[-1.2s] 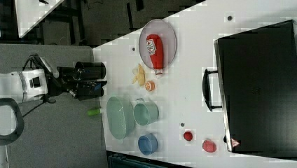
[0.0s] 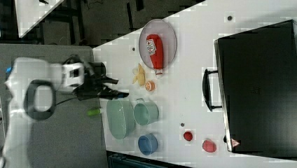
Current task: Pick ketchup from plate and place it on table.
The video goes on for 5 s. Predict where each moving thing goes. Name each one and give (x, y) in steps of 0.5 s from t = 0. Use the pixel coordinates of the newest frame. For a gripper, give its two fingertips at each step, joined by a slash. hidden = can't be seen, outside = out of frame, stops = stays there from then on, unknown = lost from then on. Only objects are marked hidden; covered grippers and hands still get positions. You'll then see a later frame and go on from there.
red plush ketchup bottle: (155, 53) (155, 53) (155, 53) (155, 51) (154, 49) (153, 46) (150, 45) (153, 44) (158, 44) (177, 47) (191, 53)
robot gripper: (118, 81)/(129, 95) (134, 73)/(142, 82) (150, 65)/(155, 69) (158, 60)/(162, 61) (161, 56)/(163, 57) (163, 52)/(165, 53) (155, 52)/(157, 54) (144, 54)/(146, 56) (129, 58)/(133, 59) (160, 88)/(163, 90) (176, 104)/(179, 106)

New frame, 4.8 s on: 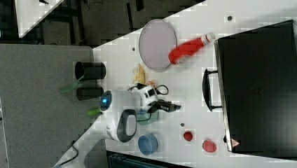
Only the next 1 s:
red plush ketchup bottle: (189, 49) (193, 58) (198, 67)
robot gripper: (178, 106)/(181, 108) (173, 102)/(176, 103) (168, 97)/(171, 98)

